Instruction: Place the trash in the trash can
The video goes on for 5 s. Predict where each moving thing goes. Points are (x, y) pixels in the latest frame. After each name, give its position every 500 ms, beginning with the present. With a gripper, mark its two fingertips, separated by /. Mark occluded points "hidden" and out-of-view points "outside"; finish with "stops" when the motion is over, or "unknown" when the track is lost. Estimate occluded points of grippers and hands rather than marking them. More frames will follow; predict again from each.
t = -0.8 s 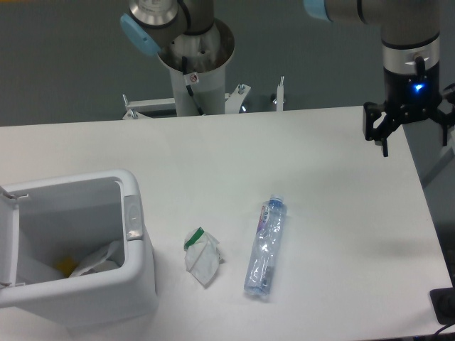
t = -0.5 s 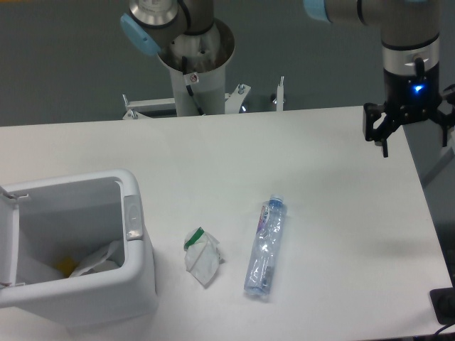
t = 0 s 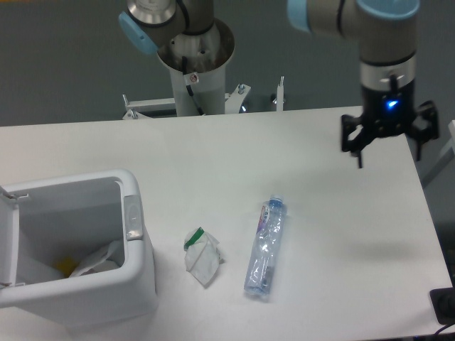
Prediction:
white and green crumpled wrapper: (203, 256) (203, 256) (203, 256) (203, 256) (205, 258) (207, 252) (243, 244) (136, 230) (100, 257) (99, 267) (99, 268)
gripper: (413, 157)/(361, 163) (297, 199)/(254, 197) (241, 226)/(202, 219) (236, 240)/(199, 236) (231, 247)/(211, 246) (221, 248)/(221, 248) (268, 243)/(268, 243) (172, 218)/(172, 218) (113, 224)/(56, 210) (191, 222)/(130, 214) (293, 253)/(244, 250)

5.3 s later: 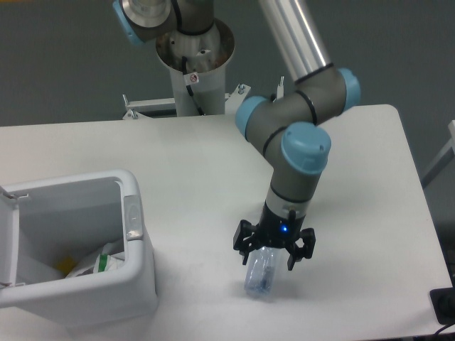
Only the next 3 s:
clear plastic bottle: (266, 247) (266, 247) (266, 248) (268, 248) (241, 242) (171, 230) (100, 217)
gripper: (287, 265)/(246, 260) (284, 273)/(245, 269) (281, 274)/(243, 269) (273, 274)/(253, 271) (295, 278)/(269, 276) (282, 276)/(246, 275) (127, 248)/(85, 238)

